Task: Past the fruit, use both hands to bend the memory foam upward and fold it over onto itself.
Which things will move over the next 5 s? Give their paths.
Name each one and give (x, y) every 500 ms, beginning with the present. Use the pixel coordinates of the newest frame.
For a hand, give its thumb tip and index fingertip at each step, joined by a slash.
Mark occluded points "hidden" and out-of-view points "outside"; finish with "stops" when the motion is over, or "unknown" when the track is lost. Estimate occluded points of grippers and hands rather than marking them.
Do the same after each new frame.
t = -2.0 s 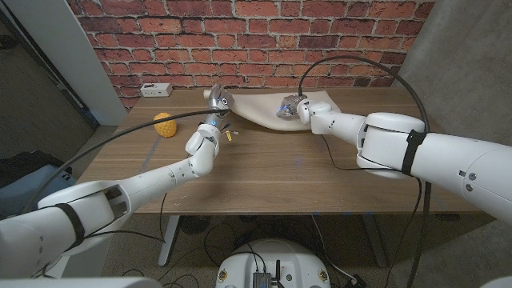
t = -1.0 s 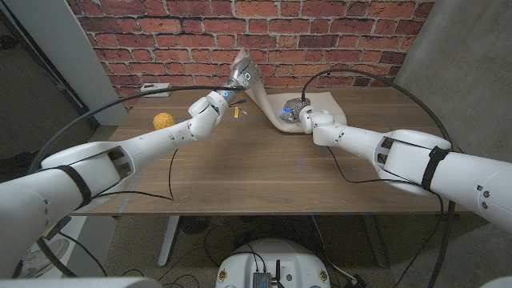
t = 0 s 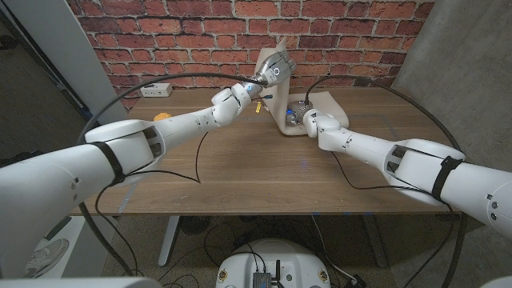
beige memory foam sheet: (294, 99) (300, 100) (303, 102) (305, 105) (313, 105) (314, 106) (315, 107) stops
left robot hand: (282, 64)/(290, 58) (296, 70)/(306, 65) (310, 80)/(318, 76) (310, 86)/(318, 82) (313, 88)/(319, 83) (316, 89)/(322, 84) (320, 91)/(326, 86) (324, 93)/(329, 89) (327, 97)/(331, 92) (330, 100)/(333, 95) (335, 102)/(339, 96)
right robot hand: (286, 120)/(288, 112) (290, 121)/(292, 113) (291, 122)/(293, 114) (294, 123)/(296, 114) (306, 123)/(309, 113) (315, 122)/(319, 110) (328, 122)/(334, 107) (342, 120)/(354, 102) (357, 116)/(374, 98) (371, 112)/(394, 94) (375, 110)/(401, 95)

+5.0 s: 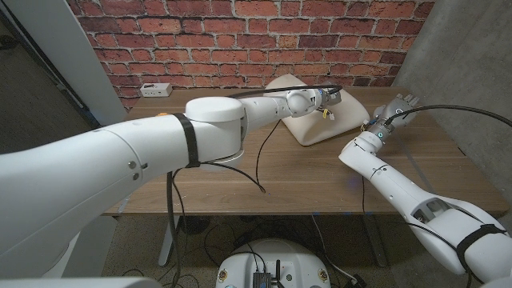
beige memory foam sheet: (315, 110) (318, 116) (318, 119) (318, 120) stops
left robot hand: (335, 102)/(339, 96) (340, 114)/(346, 104) (340, 123)/(349, 110) (336, 131)/(352, 115) (334, 136)/(351, 117) (333, 137)/(351, 117) stops
right robot hand: (375, 110)/(401, 95) (377, 110)/(403, 93) (379, 96)/(400, 83) (377, 91)/(397, 78) (376, 83)/(391, 73) (370, 92)/(385, 78) (363, 101)/(379, 84) (360, 107)/(378, 86) (356, 115)/(375, 95) (354, 124)/(372, 104) (352, 132)/(363, 112)

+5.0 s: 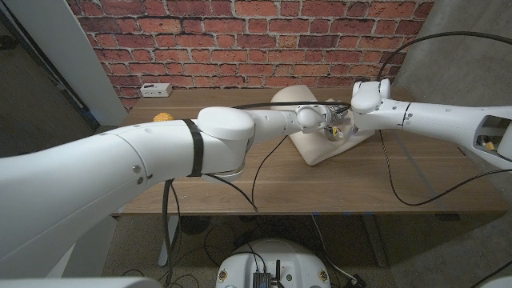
beige memory foam sheet: (318, 123) (318, 123) (318, 123) (317, 123) (316, 121) (313, 116) (312, 108) (310, 104) (302, 109) (289, 110) (276, 118)
left robot hand: (332, 140)/(350, 118) (332, 140)/(350, 118) (332, 139)/(349, 118) (331, 139)/(348, 118) (331, 136)/(347, 117) (335, 124)/(348, 106) (343, 100)/(349, 81) (349, 72)/(348, 52) (340, 49)/(331, 32) (300, 25)/(289, 14) (285, 7)/(278, 1)
right robot hand: (352, 132)/(363, 112) (350, 134)/(358, 114) (349, 136)/(353, 116) (348, 136)/(349, 117) (346, 134)/(346, 117) (345, 133)/(345, 118) (345, 132)/(344, 118) (346, 132)/(344, 118) (351, 129)/(345, 117) (355, 123)/(340, 113) (355, 112)/(339, 100)

